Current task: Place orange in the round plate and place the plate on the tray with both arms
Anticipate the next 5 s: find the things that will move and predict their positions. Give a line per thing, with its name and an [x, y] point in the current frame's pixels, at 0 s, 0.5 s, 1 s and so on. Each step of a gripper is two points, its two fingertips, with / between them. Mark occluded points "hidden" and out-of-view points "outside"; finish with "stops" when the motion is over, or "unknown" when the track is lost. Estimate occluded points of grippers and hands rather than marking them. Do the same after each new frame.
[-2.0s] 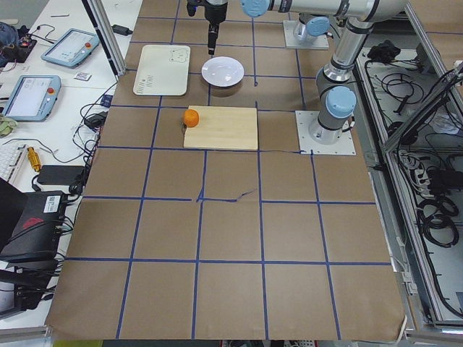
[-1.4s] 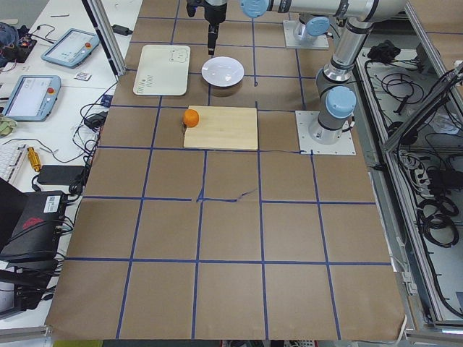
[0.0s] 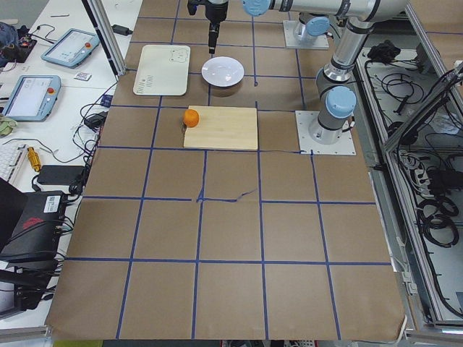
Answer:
orange: [191, 118] [191, 118] [191, 118] [191, 118] [191, 118] [191, 117] [191, 113] [196, 95] [209, 71] [219, 66] [220, 71]
robot's left gripper: [213, 55]/[215, 40] [213, 55]/[214, 41] [211, 59]/[213, 44] [199, 80]/[201, 65] [187, 115]/[190, 102] [190, 123]/[192, 109] [192, 125]/[194, 114] [196, 104]/[197, 92] [213, 75]/[212, 65] [223, 75]/[222, 66] [218, 70]/[215, 58]

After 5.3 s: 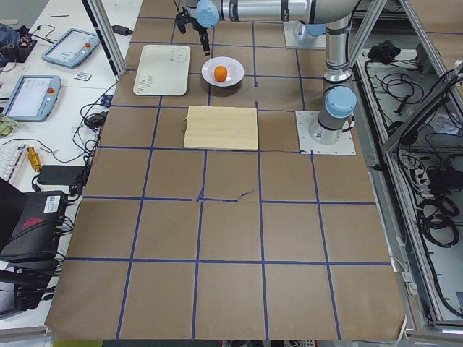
orange: [221, 73] [221, 73] [221, 73] [221, 73] [221, 73] [221, 73] [220, 74] [217, 72] [210, 66] [197, 62] [178, 61]
white round plate: [223, 72] [223, 72] [223, 72] [223, 72] [223, 72] [223, 72] [222, 72] [220, 71] [215, 68] [204, 65] [184, 62]
robot's left gripper: [210, 59]/[207, 46] [208, 37]/[206, 23] [219, 39]/[218, 25] [210, 48]/[211, 33] [211, 51]/[211, 36] [213, 51]/[213, 36] stops
robot's right gripper: outside outside [208, 15]/[211, 10] [217, 38]/[221, 35] [217, 52]/[222, 51] [217, 59]/[222, 58] [221, 66]/[226, 64] [221, 67]/[224, 66] [221, 67]/[222, 67] [214, 60]/[215, 60] [191, 47]/[192, 47]

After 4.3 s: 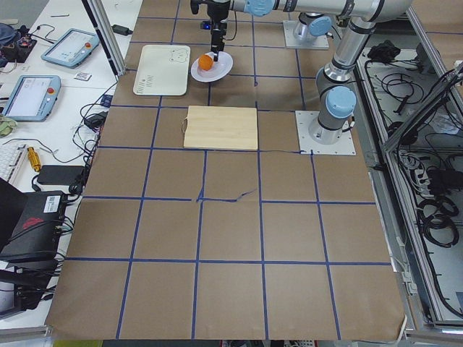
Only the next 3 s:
orange: [205, 62] [186, 61] [167, 60] [151, 60] [151, 64] stops
white round plate: [212, 67] [193, 63] [173, 60] [157, 58] [157, 62] stops
robot's right gripper: [218, 64]/[219, 64] [204, 52]/[204, 52] [176, 48]/[177, 48] [164, 54]/[165, 54] [162, 53]/[165, 53] [169, 34]/[176, 30] [194, 5]/outside

